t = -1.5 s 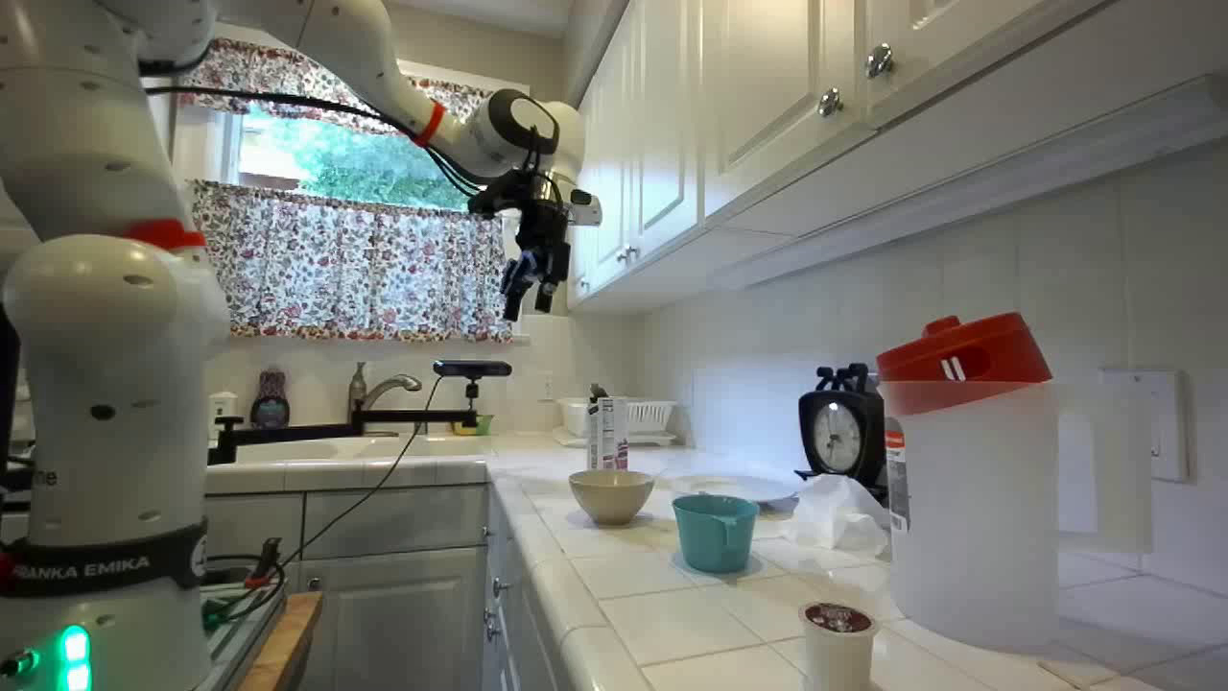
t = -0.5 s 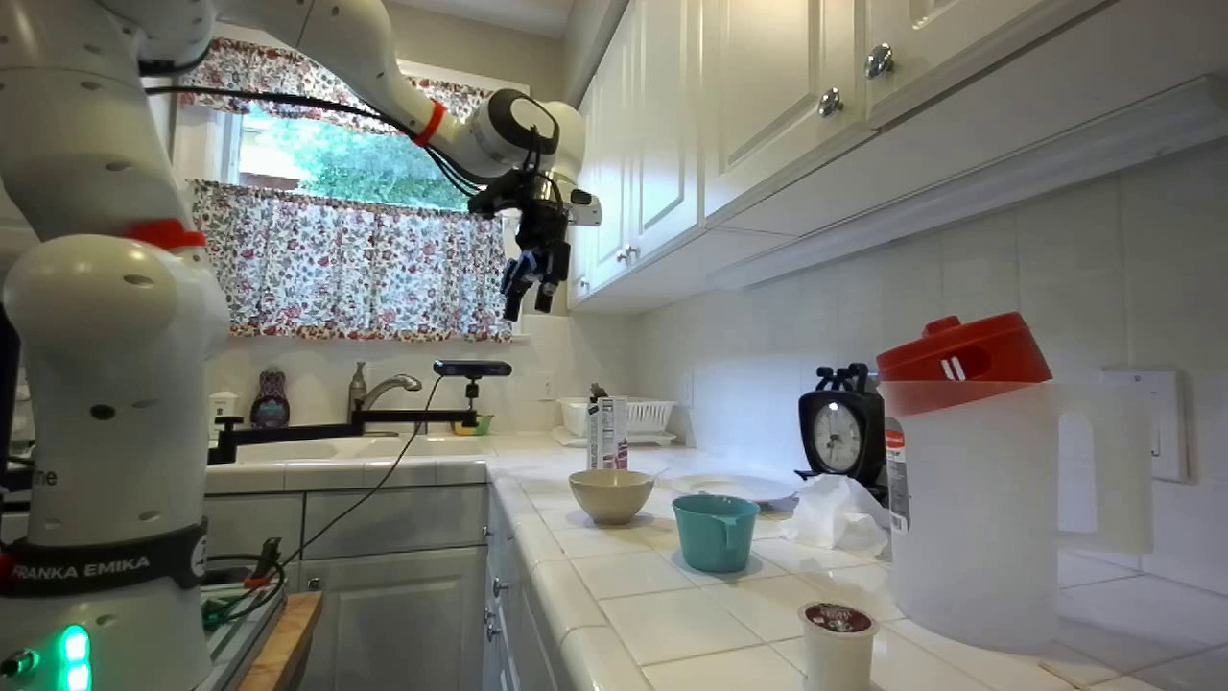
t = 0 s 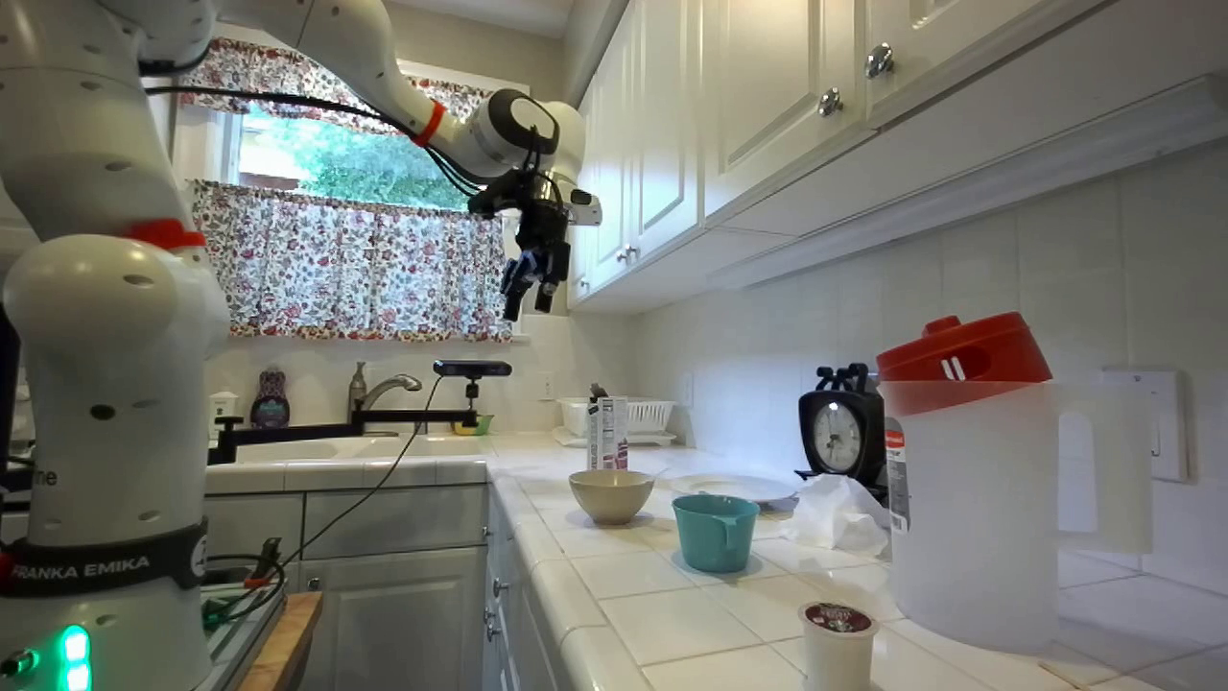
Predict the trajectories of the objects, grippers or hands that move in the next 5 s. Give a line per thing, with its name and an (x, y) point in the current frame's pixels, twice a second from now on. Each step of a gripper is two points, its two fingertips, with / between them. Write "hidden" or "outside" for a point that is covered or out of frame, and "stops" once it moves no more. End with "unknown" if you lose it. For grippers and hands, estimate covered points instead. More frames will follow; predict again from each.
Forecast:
gripper: (543, 311)/(513, 320) (543, 311)/(513, 320) (549, 309)/(519, 320) (561, 313)/(530, 326) (553, 332)/(535, 345) (542, 336)/(544, 353) (545, 332)/(542, 351) (559, 316)/(547, 347) (564, 316)/(550, 348) (607, 314)/(568, 357) (632, 318)/(580, 363)

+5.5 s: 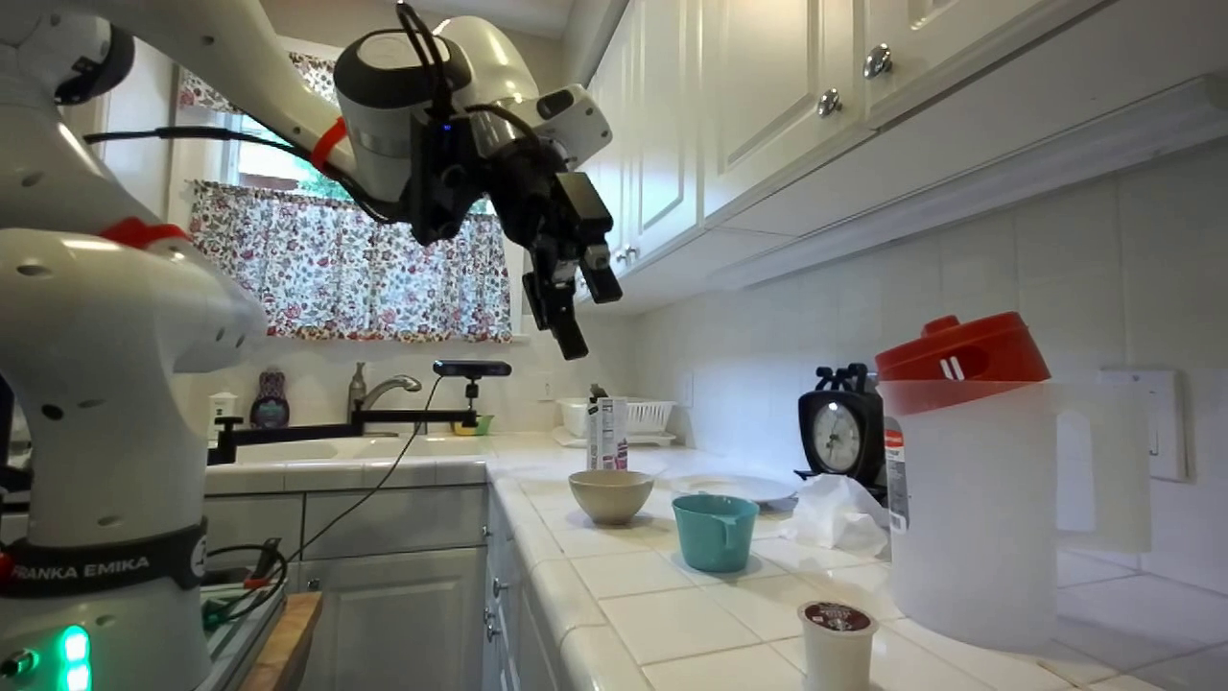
gripper: (612, 299)/(580, 354) (659, 318)/(642, 344) (761, 292)/(725, 287) (772, 286)/(731, 271) (760, 306)/(735, 268) (743, 329)/(741, 264) (698, 331)/(717, 260) (724, 320)/(741, 248) stops

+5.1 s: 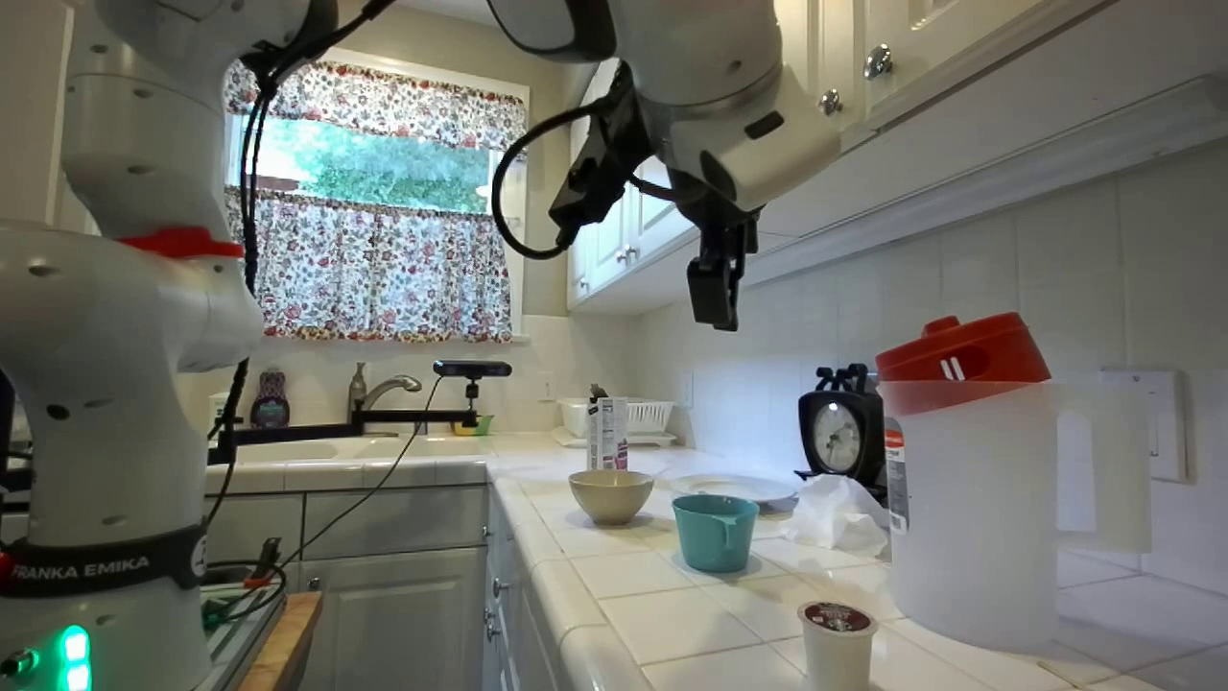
gripper: (724, 331)/(743, 260) (705, 379)/(740, 321) (705, 432)/(754, 383) (713, 470)/(781, 426) (707, 497)/(782, 462) (691, 530)/(770, 503) (683, 526)/(761, 504) (680, 539)/(760, 522) stops

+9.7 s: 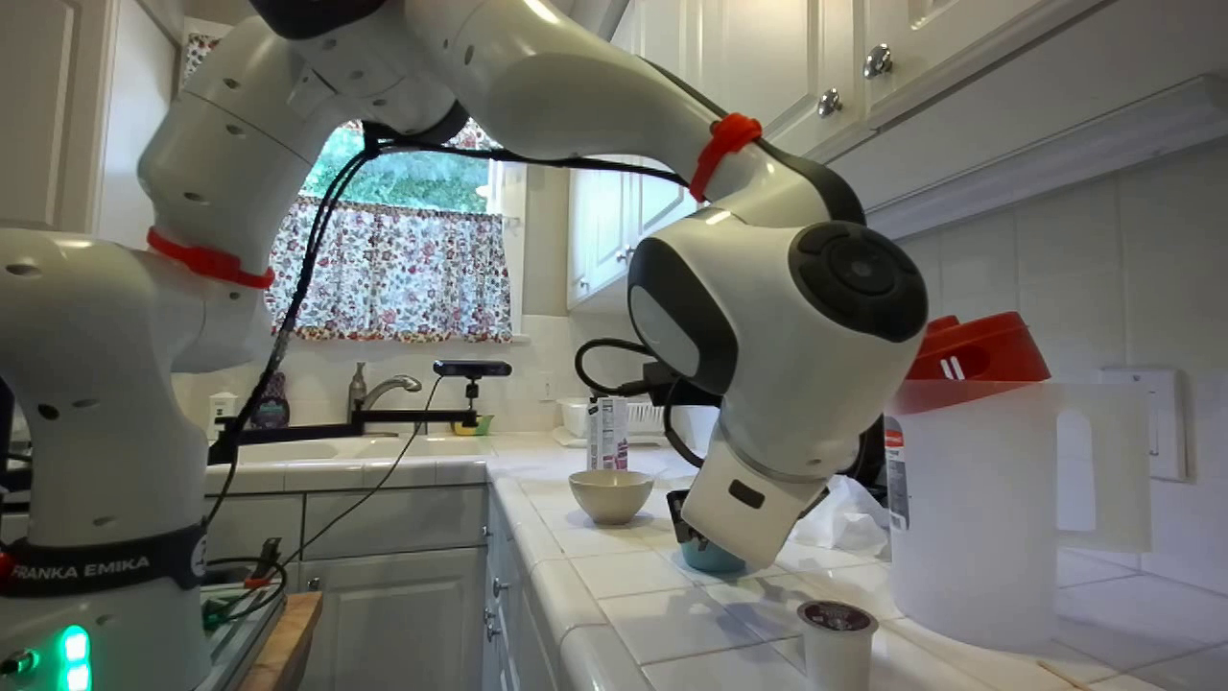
teal measuring cup: (712, 532) (714, 532) (715, 532) (716, 532) (718, 529) (722, 527) (725, 524) (726, 481) (731, 443) (747, 442) (761, 442)
gripper: (696, 546)/(751, 534) (687, 547)/(762, 532) (687, 551)/(772, 535) (684, 543)/(760, 527) (704, 542)/(735, 536) (716, 541)/(726, 539) (735, 535)/(745, 533) (733, 494)/(743, 493) (745, 454)/(755, 453) (767, 449)/(777, 448) (781, 453)/(790, 451)

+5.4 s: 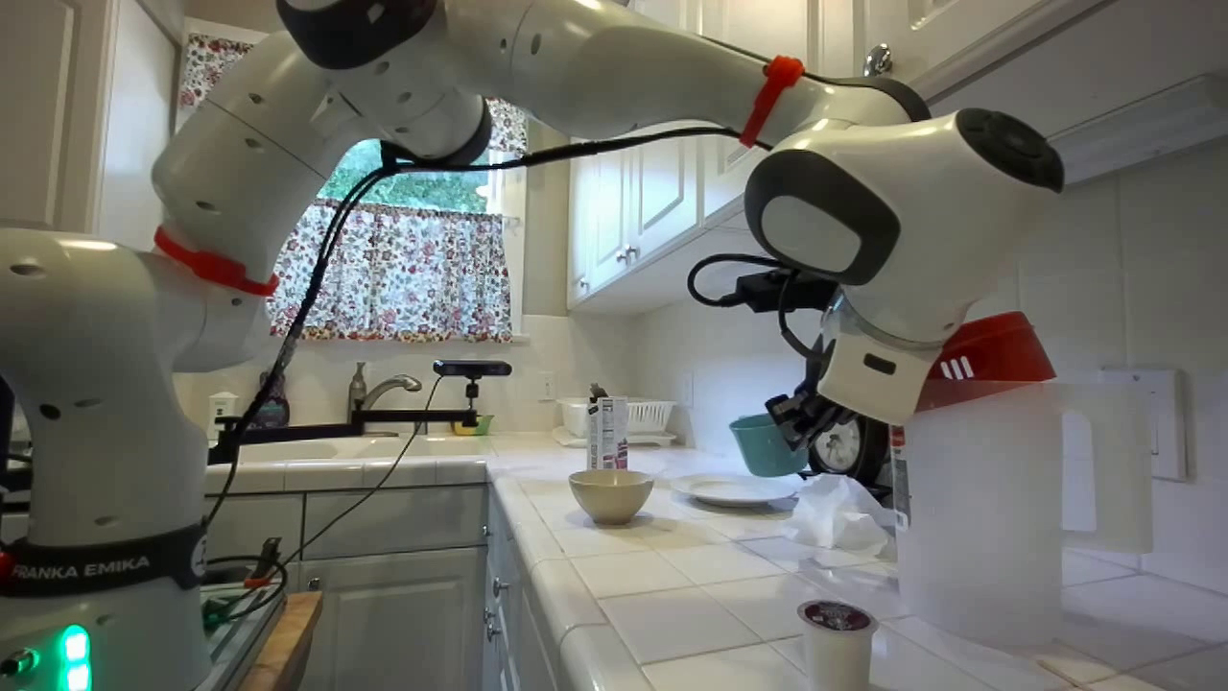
teal measuring cup: (769, 443) (759, 448) (749, 452) (740, 458) (730, 440) (725, 430) (722, 426) (726, 425) (737, 433) (748, 440) (758, 447)
gripper: (790, 449)/(798, 446) (772, 440)/(779, 437) (773, 449)/(779, 446) (762, 462)/(768, 458) (758, 441)/(763, 438) (738, 427)/(742, 423) (745, 424)/(750, 421) (748, 425)/(752, 421) (751, 447)/(755, 444) (765, 439)/(769, 436) (779, 444)/(783, 440)

